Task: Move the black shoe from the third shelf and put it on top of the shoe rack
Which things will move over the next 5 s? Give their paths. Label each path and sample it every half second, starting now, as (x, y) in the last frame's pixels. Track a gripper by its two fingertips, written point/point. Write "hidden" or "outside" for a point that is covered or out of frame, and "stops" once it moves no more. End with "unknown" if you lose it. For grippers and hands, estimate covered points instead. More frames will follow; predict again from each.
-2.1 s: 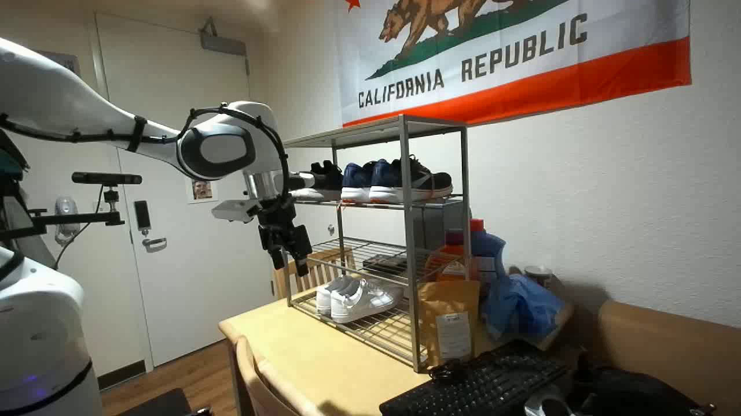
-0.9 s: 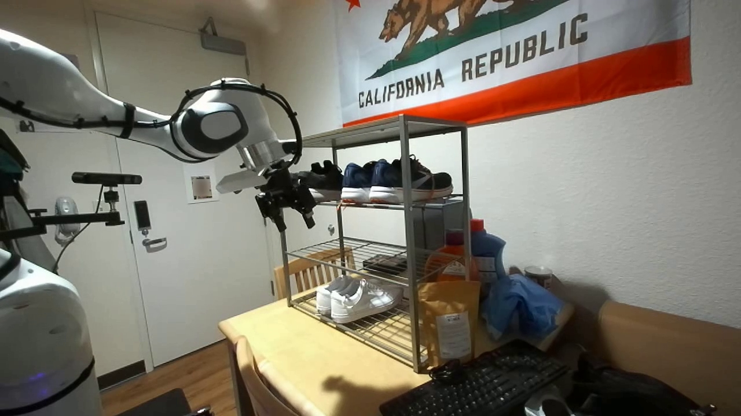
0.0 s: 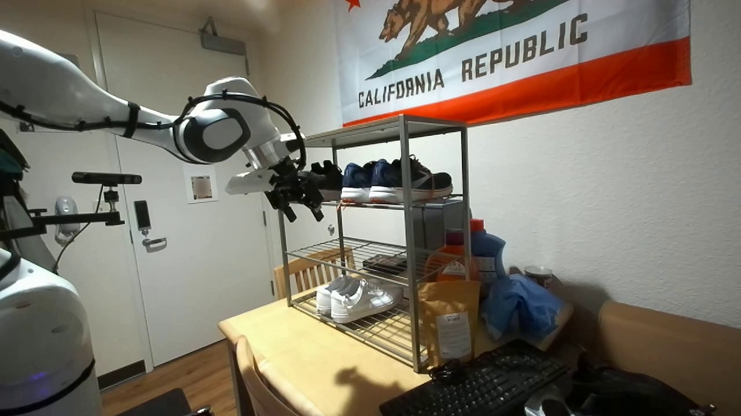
gripper: (320, 218)/(295, 220) (297, 225)/(275, 223) (285, 232)/(268, 223) (281, 223)/(267, 211) (279, 208)/(265, 195) (281, 198)/(267, 185) (276, 203)/(265, 186) (277, 201)/(267, 182) (276, 192)/(270, 168) (275, 199)/(273, 173) (275, 182)/(275, 155)

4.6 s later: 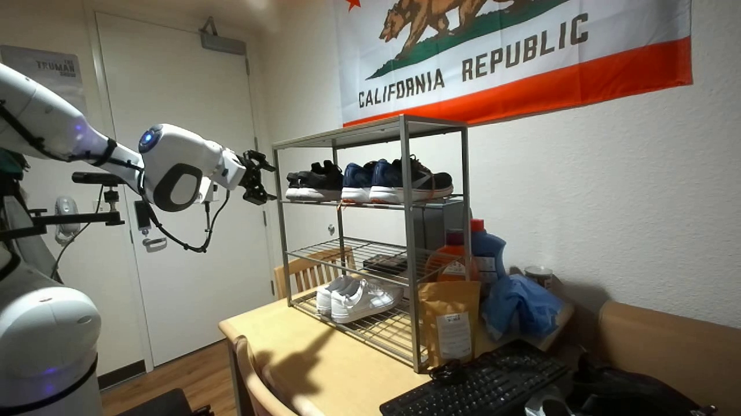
gripper: (275, 197)/(274, 171) (276, 181)/(276, 154) (282, 185)/(287, 158) (285, 182)/(294, 156) (284, 181)/(295, 157) (289, 193)/(303, 170) (286, 185)/(299, 161) (288, 176)/(303, 153) (296, 175)/(311, 154) (296, 189)/(312, 170) (299, 189)/(309, 177)

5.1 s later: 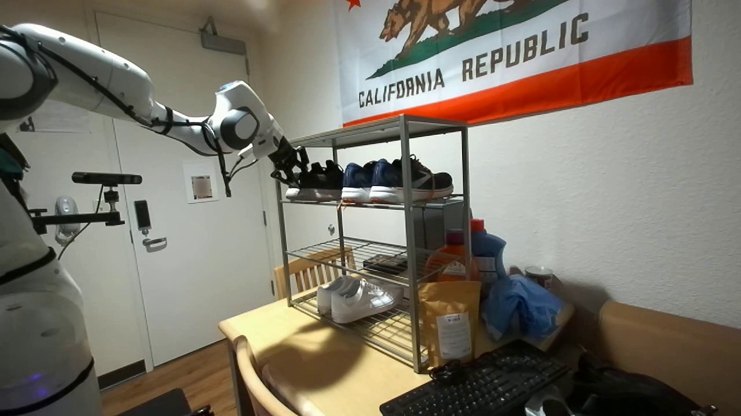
black shoe with white sole: (326, 184) (325, 183) (317, 185) (306, 188) (292, 190) (280, 186) (267, 181) (257, 174) (251, 163) (246, 157) (241, 144)
gripper: (300, 186)/(308, 177) (300, 185)/(304, 180) (294, 184)/(298, 180) (278, 190)/(282, 186) (258, 197)/(263, 192) (241, 194)/(246, 189) (226, 186)/(231, 181) (217, 179)/(222, 173) (209, 171)/(214, 164) (205, 166)/(210, 159) (201, 156)/(205, 149)

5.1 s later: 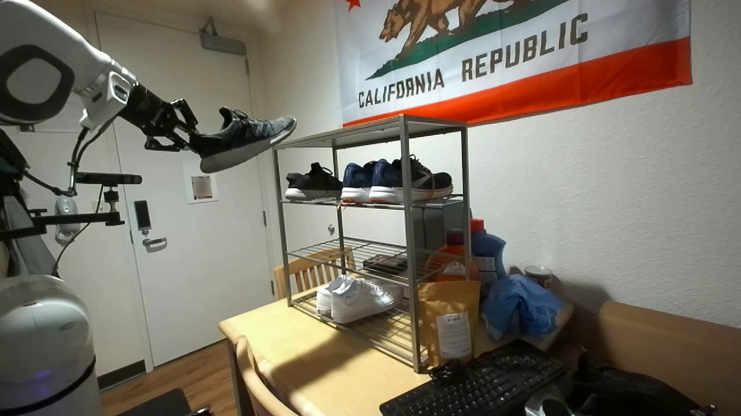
black shoe with white sole: (240, 140) (244, 107) (266, 99) (290, 93) (314, 87) (329, 95) (341, 100) (351, 102) (357, 104) (360, 107) (361, 109)
gripper: (200, 151)/(204, 144) (206, 120)/(209, 112) (229, 101)/(233, 93) (262, 92)/(266, 85) (276, 91)/(280, 85) (290, 99)/(295, 93) (306, 101)/(311, 96) (316, 99)/(321, 95) (323, 100)/(328, 96) (332, 107)/(337, 103) (330, 108)/(337, 102)

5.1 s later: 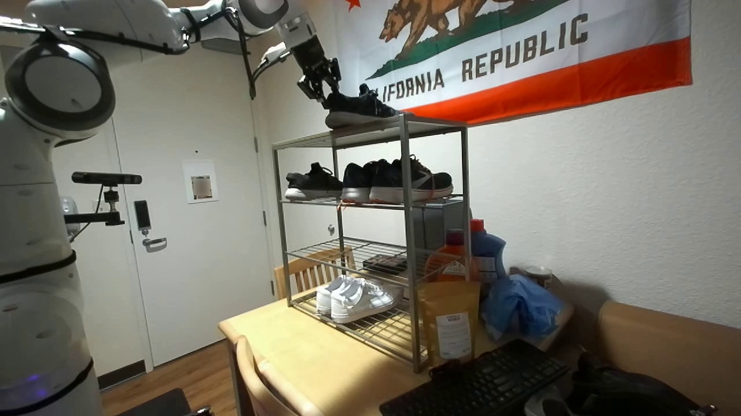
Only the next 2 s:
gripper: (328, 108)/(339, 99) (319, 94)/(337, 76) (295, 63)/(313, 42) (281, 94)/(302, 75) (266, 132)/(288, 113)

